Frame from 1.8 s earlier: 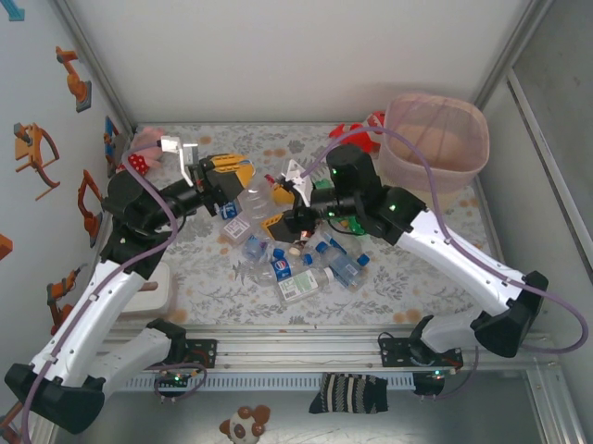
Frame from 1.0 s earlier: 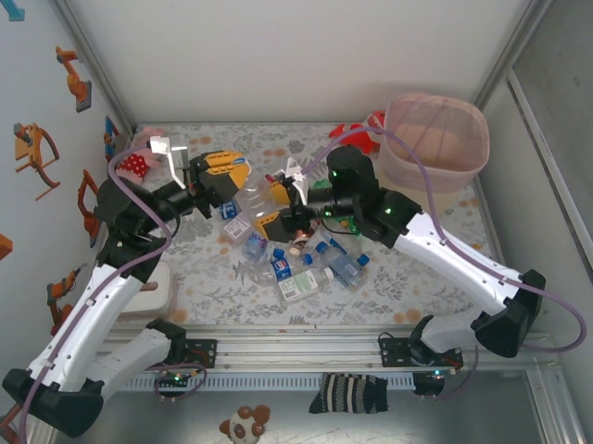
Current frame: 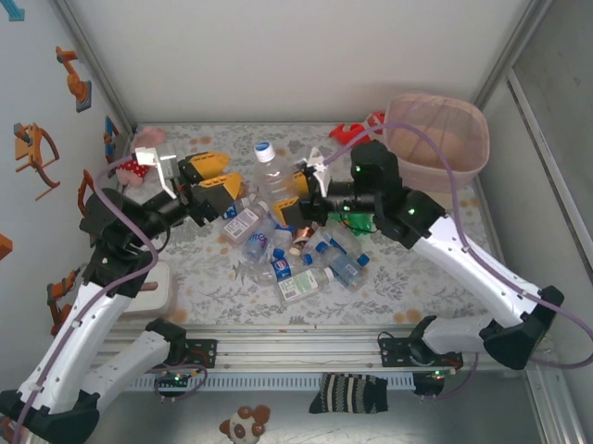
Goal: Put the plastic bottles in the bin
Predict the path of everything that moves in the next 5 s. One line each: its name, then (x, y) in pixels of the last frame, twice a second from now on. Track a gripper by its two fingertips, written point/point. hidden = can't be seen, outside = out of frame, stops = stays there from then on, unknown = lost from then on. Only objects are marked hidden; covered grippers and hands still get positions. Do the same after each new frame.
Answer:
clear round bottle with blue-and-white cap: (276, 183) (377, 113) (437, 131) hidden hidden hidden (432, 164) hidden hidden hidden hidden
robot's left gripper: (228, 158)/(239, 177) (223, 161)/(236, 178) (224, 164)/(238, 180) (222, 165)/(236, 180) (219, 165)/(234, 179) (221, 166)/(236, 177) (221, 174)/(238, 178) (210, 189)/(227, 183) (210, 197)/(232, 200) (201, 197)/(220, 211) (209, 202)/(227, 216)
robot's right gripper: (274, 207)/(280, 190) (358, 133)/(375, 130) (422, 132)/(440, 137) (441, 158)/(460, 160) (432, 178)/(454, 179) (435, 169)/(462, 170) (437, 153)/(464, 157) (430, 148)/(455, 155) (426, 153)/(450, 160) stops

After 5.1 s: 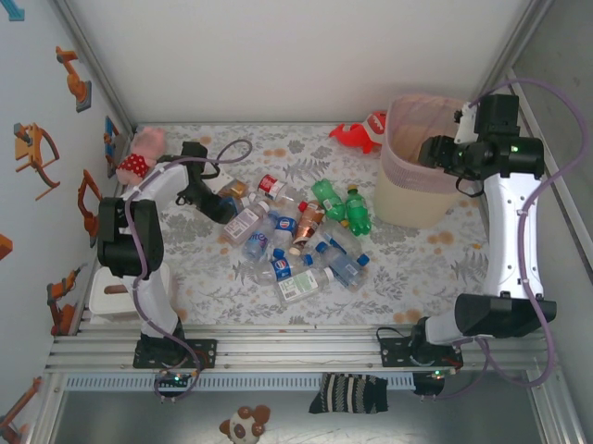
blue-label bottle with white cap: (227, 210) (229, 210) (229, 211) (227, 211) (228, 202) (246, 192) (281, 192) (299, 196) (311, 193) (350, 163) (389, 134)
robot's left gripper: (209, 204)/(227, 219) (209, 215)/(225, 226) (207, 220)/(223, 231) (210, 226)/(223, 234) (212, 220)/(225, 227) (240, 201)/(250, 212) (281, 198)/(285, 215) (306, 208)/(306, 226) (309, 205)/(309, 225) (306, 196)/(307, 226) (292, 192)/(299, 223)
robot's right gripper: (424, 156)/(448, 163) (423, 159)/(447, 166) (423, 159)/(447, 166) (422, 159)/(446, 166) (426, 154)/(451, 161) (407, 146)/(424, 149) (355, 148)/(364, 135) (309, 170)/(313, 154) (310, 172)/(312, 163) (315, 167)/(318, 159) (398, 103)/(406, 104)

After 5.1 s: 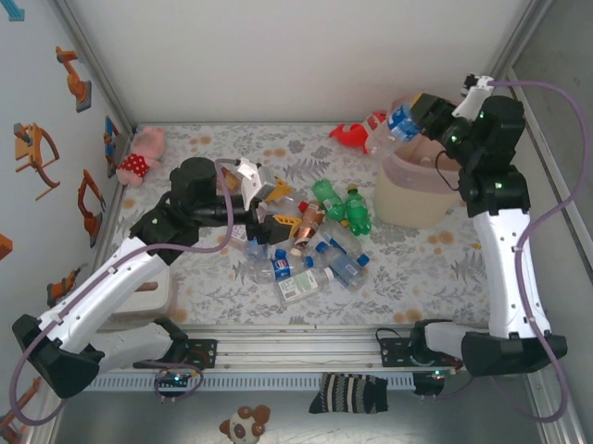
blue-label bottle with white cap: (397, 128) (435, 117) (423, 132) (420, 145) (423, 150) stops
robot's left gripper: (291, 192)/(299, 223) (285, 192)/(294, 224) (282, 194)/(292, 223) (278, 192)/(291, 219) (263, 176)/(283, 198) (236, 166)/(264, 170) (205, 178)/(228, 163) (206, 182)/(221, 162) (212, 179)/(222, 162) stops
robot's right gripper: (416, 98)/(424, 102) (467, 97)/(471, 107) (447, 119)/(449, 129) (439, 129)/(442, 145) (459, 114)/(465, 138) (474, 105)/(485, 129) (479, 113)/(492, 137) (473, 114)/(488, 136) (473, 106)/(489, 128) (471, 106)/(487, 127) (470, 104)/(485, 125)

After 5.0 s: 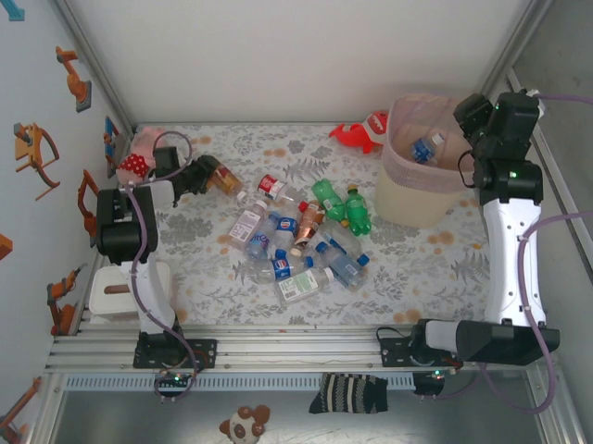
red-and-gold label bottle: (224, 179) (230, 158) (255, 165) (275, 179) (281, 182) (282, 181) (339, 148) (401, 125) (420, 142) (413, 152) hidden
robot's left gripper: (215, 177)/(221, 166) (212, 142)/(219, 135) (252, 141)/(258, 148) (275, 155)/(276, 173) (281, 159)/(281, 178) (280, 155)/(281, 179) (260, 144)/(270, 175) (262, 145)/(274, 173) (262, 147)/(275, 172) (266, 148)/(279, 170) (265, 148)/(278, 169)
robot's right gripper: (470, 104)/(485, 125) (417, 106)/(429, 112) (351, 142)/(357, 130) (308, 179)/(311, 152) (280, 198)/(281, 172) (279, 196)/(279, 178) (310, 157)/(319, 147) (403, 111)/(417, 115) (408, 138)/(421, 145) (395, 164)/(407, 170) (389, 167)/(409, 176)

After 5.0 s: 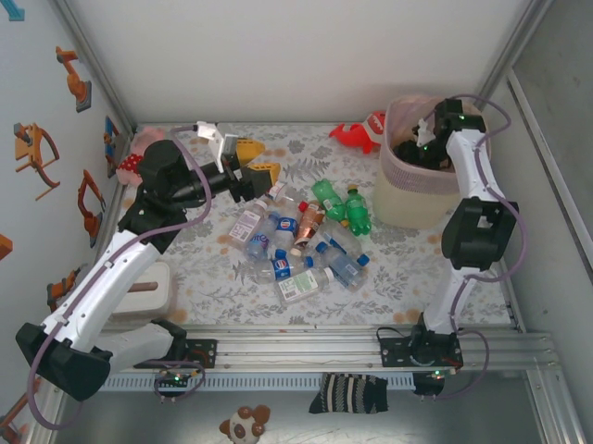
robot's left gripper: (265, 148)/(278, 169) (262, 158)/(278, 174) (256, 192)/(274, 203) (243, 224)/(262, 232) (234, 220)/(255, 227) (237, 215)/(258, 223) (234, 215)/(254, 222) (228, 218)/(251, 224) (229, 233)/(252, 240) (231, 236)/(250, 241) (232, 224)/(250, 229)
robot's right gripper: (389, 167)/(408, 176) (400, 151)/(421, 159) (411, 141)/(433, 148) (413, 139)/(436, 146) (413, 144)/(435, 151) (412, 143)/(434, 151) (410, 142)/(432, 150) (405, 143)/(427, 149) (402, 143)/(424, 150) (402, 144)/(424, 151) (395, 144)/(416, 150)

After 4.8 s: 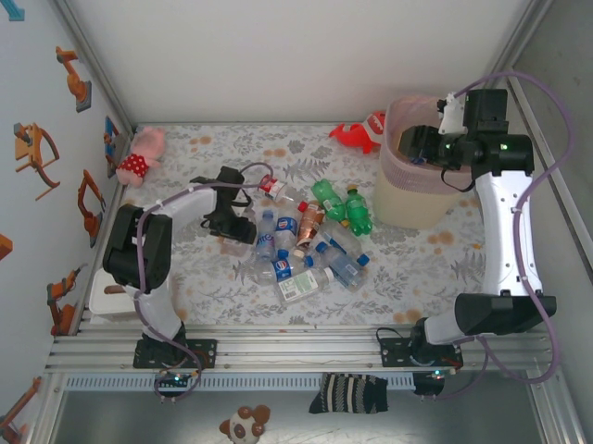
clear square bottle with white-and-purple label: (239, 230) (245, 199) (275, 173) (287, 174) (288, 173) (307, 158) (361, 119) (431, 126) (437, 140) (439, 151) (441, 154)
robot's left gripper: (231, 236)/(248, 241) (238, 209)/(255, 214) (272, 180)/(280, 195) (291, 181)/(291, 203) (294, 181)/(293, 204) (291, 176)/(292, 206) (278, 176)/(283, 209) (278, 177)/(284, 209) (277, 177)/(284, 207) (274, 175)/(284, 204) (268, 173)/(282, 199)
robot's right gripper: (402, 144)/(424, 151) (381, 143)/(401, 147) (329, 152)/(341, 140) (296, 178)/(297, 150) (283, 185)/(283, 162) (284, 179)/(284, 160) (336, 124)/(351, 115) (417, 116)/(439, 121) (437, 147)/(461, 150) (429, 170)/(451, 172) (427, 169)/(454, 173)

